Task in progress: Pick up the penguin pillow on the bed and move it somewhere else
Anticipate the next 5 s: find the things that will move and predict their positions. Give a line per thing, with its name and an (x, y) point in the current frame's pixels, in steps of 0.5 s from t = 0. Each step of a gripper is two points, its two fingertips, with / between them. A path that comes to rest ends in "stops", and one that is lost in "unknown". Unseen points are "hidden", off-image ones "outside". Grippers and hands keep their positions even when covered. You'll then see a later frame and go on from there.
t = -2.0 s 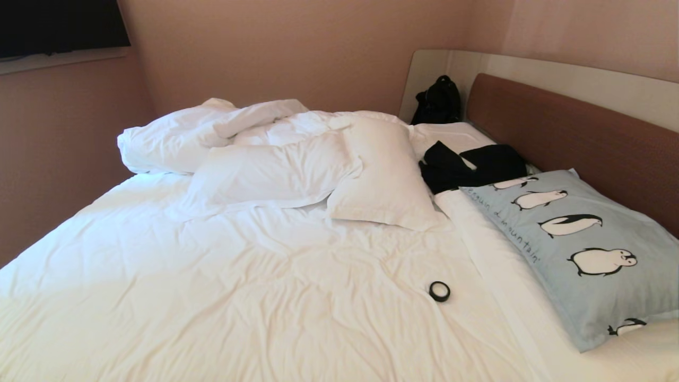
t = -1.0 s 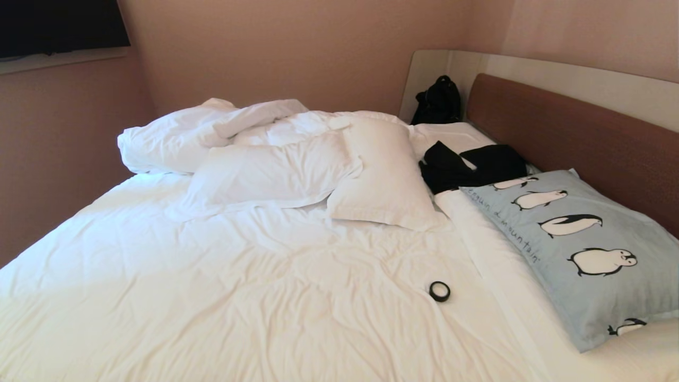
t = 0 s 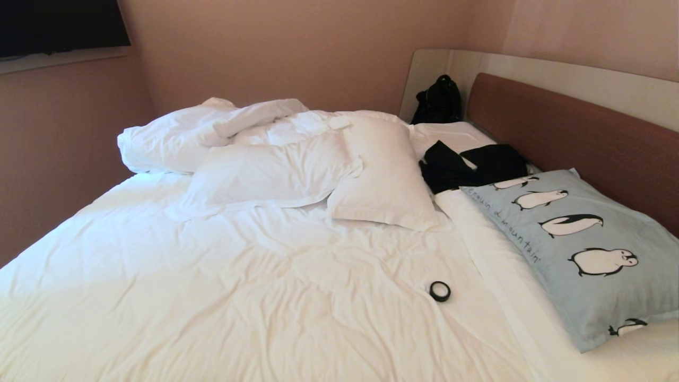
robot's right gripper: outside (649, 120)/(649, 120) (616, 139)/(616, 139) (619, 152)/(619, 152) (612, 175)/(612, 175) (595, 183)/(614, 186) (577, 194)/(617, 197) (576, 195)/(624, 198) (573, 209)/(624, 213) (567, 222)/(617, 226) (559, 242)/(606, 244)

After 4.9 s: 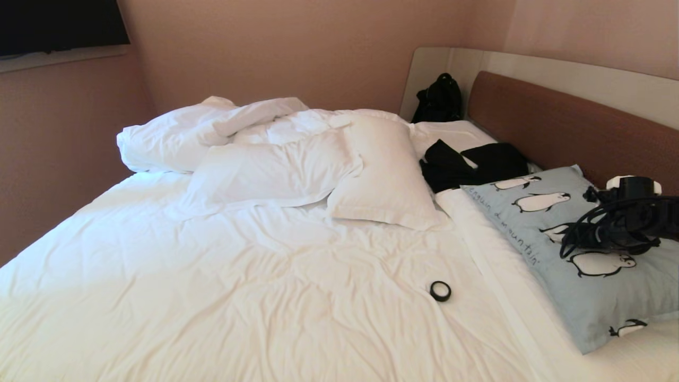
blue penguin-print pillow: (582, 245) (583, 244) (584, 244) (584, 244) (584, 244) (584, 242) (590, 238) (596, 231) (600, 225) (599, 213) (598, 202)
robot's right gripper: (561, 237)/(609, 240) (555, 253)/(601, 255) (553, 260)/(597, 261) (558, 262)/(590, 263) (565, 260)/(584, 261) (575, 251)/(584, 251) (594, 229)/(594, 230) (605, 211)/(605, 211) (608, 193)/(609, 193) (608, 174)/(609, 174) (615, 158)/(615, 158)

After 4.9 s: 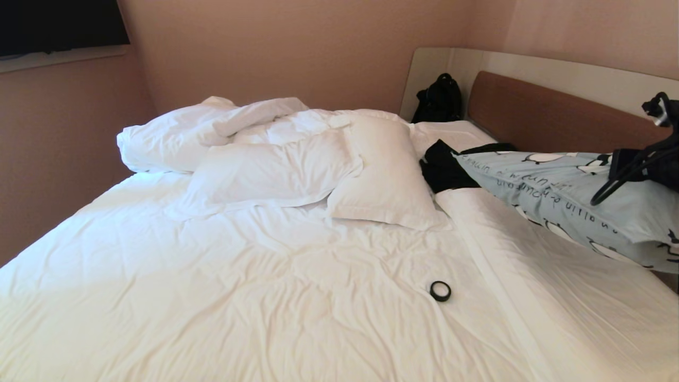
blue penguin-print pillow: (598, 203) (598, 200) (597, 197) (599, 196) (599, 197) (598, 196) (599, 195) (601, 194) (605, 189) (608, 172) (610, 164)
robot's right gripper: (615, 160)/(615, 160) (610, 156)/(610, 156) (612, 153)/(612, 153) (611, 151)/(612, 151) (610, 152)/(611, 152) (610, 151)/(611, 151) (614, 148)/(615, 148) (617, 145)/(618, 145) (626, 140)/(626, 140) (649, 123)/(650, 123) (670, 107)/(671, 107)

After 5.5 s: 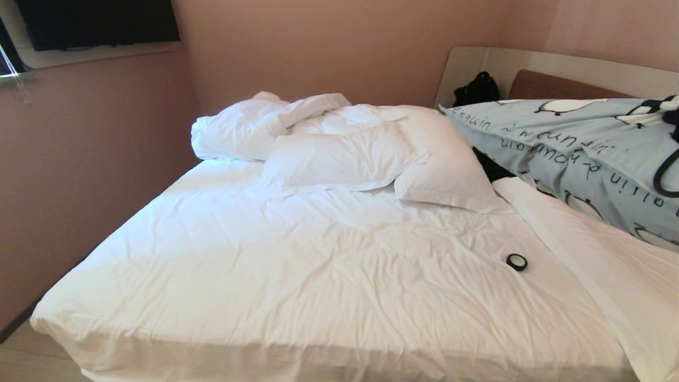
blue penguin-print pillow: (611, 161) (620, 157) (637, 163) (665, 166) hidden hidden hidden hidden hidden hidden hidden
robot's right gripper: (670, 106)/(671, 106) outside outside (614, 56)/(615, 56) outside stops

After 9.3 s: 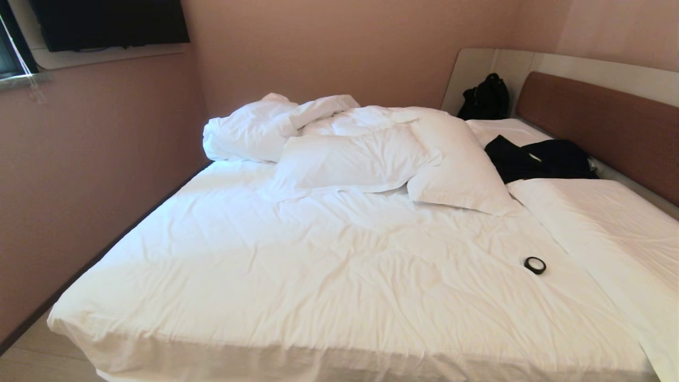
robot's right gripper: outside outside outside outside outside outside outside outside outside outside (653, 291)/(653, 291)

